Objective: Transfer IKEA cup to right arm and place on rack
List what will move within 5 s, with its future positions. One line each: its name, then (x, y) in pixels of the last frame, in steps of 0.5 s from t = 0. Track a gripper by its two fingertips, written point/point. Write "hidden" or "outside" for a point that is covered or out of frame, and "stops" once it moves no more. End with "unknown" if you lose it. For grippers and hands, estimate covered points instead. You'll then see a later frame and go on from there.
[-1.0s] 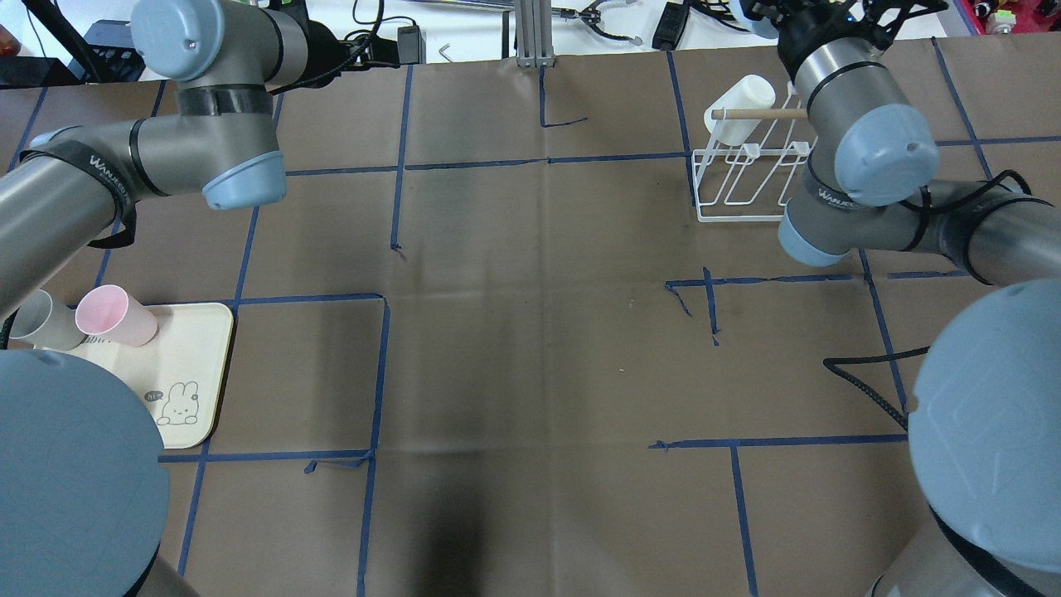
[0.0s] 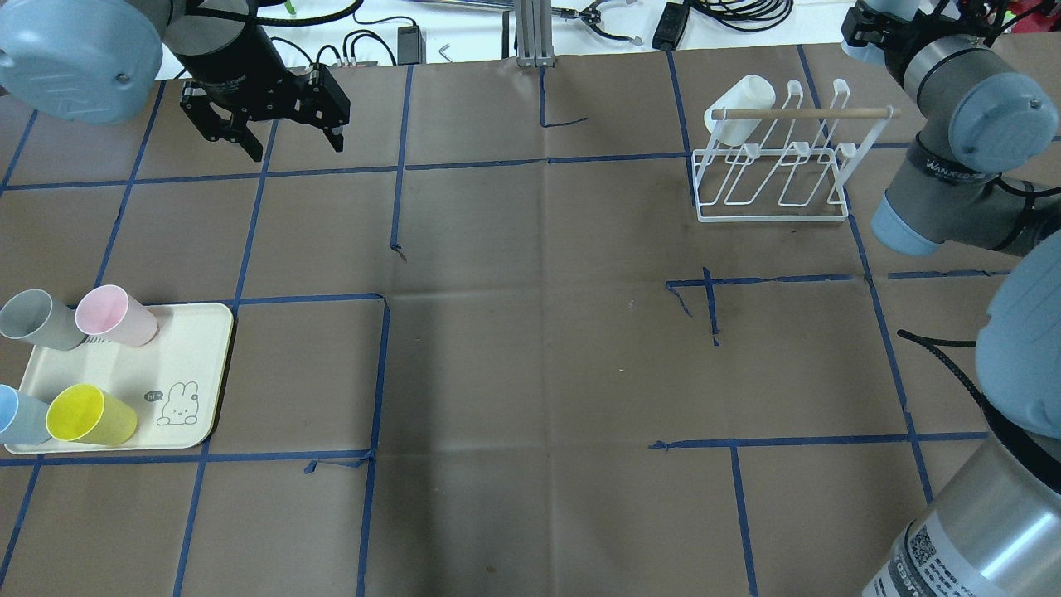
light blue cup: (877, 25) (863, 42) (845, 54) (832, 76) (824, 104) (824, 104) (824, 104) (824, 104) hidden hidden hidden
robot's left gripper: (265, 155)/(339, 146) (256, 165)/(333, 156) (253, 167)/(330, 158) (251, 171)/(329, 162) (252, 175)/(329, 170) stops
robot's right gripper: (862, 6)/(910, 13) (844, 30)/(890, 34) (825, 45)/(869, 49) (816, 58)/(859, 61) (816, 59)/(874, 63) (831, 33)/(895, 38) (844, 12)/(913, 19) (777, 81)/(845, 90) (710, 187)/(781, 190) (718, 207)/(802, 204) (718, 217)/(808, 216)

